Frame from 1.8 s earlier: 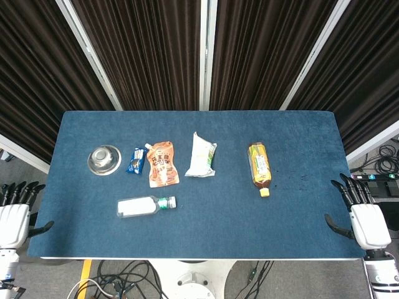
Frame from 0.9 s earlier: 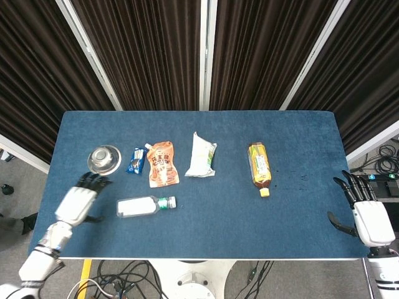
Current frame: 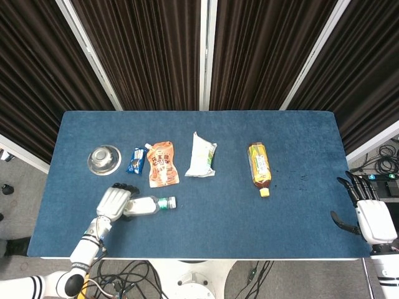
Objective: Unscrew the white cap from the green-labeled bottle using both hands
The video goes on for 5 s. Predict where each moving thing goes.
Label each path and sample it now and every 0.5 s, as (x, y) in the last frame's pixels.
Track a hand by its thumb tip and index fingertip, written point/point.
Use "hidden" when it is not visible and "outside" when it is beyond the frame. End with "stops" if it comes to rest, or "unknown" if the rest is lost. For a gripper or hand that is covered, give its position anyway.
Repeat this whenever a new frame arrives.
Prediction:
clear bottle with green label: (144, 206) (150, 202) (168, 206) (187, 208) (191, 207) stops
white bottle cap: (173, 202) (176, 196) (194, 197) (215, 203) (220, 202) (222, 204) stops
left robot hand: (131, 218)/(139, 191) (137, 216)/(140, 193) (158, 220)/(160, 195) (176, 221)/(179, 197) (180, 221)/(183, 196) stops
right robot hand: (332, 212)/(337, 178) (329, 210)/(335, 176) (280, 219)/(275, 179) (246, 222)/(234, 189) (236, 225)/(223, 193) (235, 222)/(223, 191) (233, 227)/(220, 195) stops

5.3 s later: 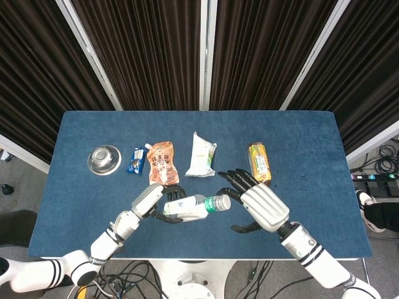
clear bottle with green label: (194, 207) (193, 206) (192, 206) (192, 205) (193, 205) (194, 206) (194, 205) (193, 204) (183, 201) (161, 201) (160, 201)
white bottle cap: (224, 202) (223, 201) (223, 201) (224, 200) (224, 199) (224, 200) (223, 200) (226, 198) (237, 190) (250, 189) (246, 198)
left robot hand: (183, 221)/(186, 196) (182, 219)/(185, 196) (180, 218)/(184, 195) (180, 218)/(183, 194) (182, 218)/(184, 194) (183, 219)/(186, 195) (182, 219)/(185, 195) (181, 218)/(184, 195) (171, 214)/(174, 191) (149, 211)/(155, 187) (139, 209)/(149, 183)
right robot hand: (231, 227)/(217, 194) (234, 224)/(219, 188) (232, 227)/(217, 193) (231, 227)/(216, 193) (230, 224)/(216, 191) (227, 217)/(216, 186) (226, 208)/(217, 188) (229, 206)/(221, 189) (239, 198)/(232, 182) (252, 196)/(246, 182) (250, 205)/(242, 190)

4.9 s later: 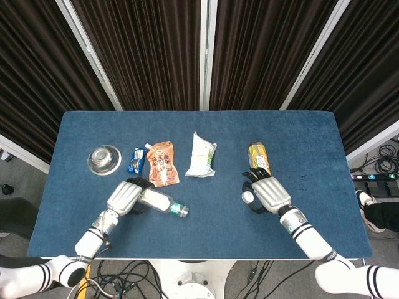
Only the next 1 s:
white bottle cap: (247, 197) (236, 201) (234, 201)
left robot hand: (143, 211)/(154, 186) (112, 198)/(113, 167) (59, 199)/(52, 168)
right robot hand: (251, 204)/(244, 190) (245, 210)/(233, 190) (288, 196)/(282, 161)

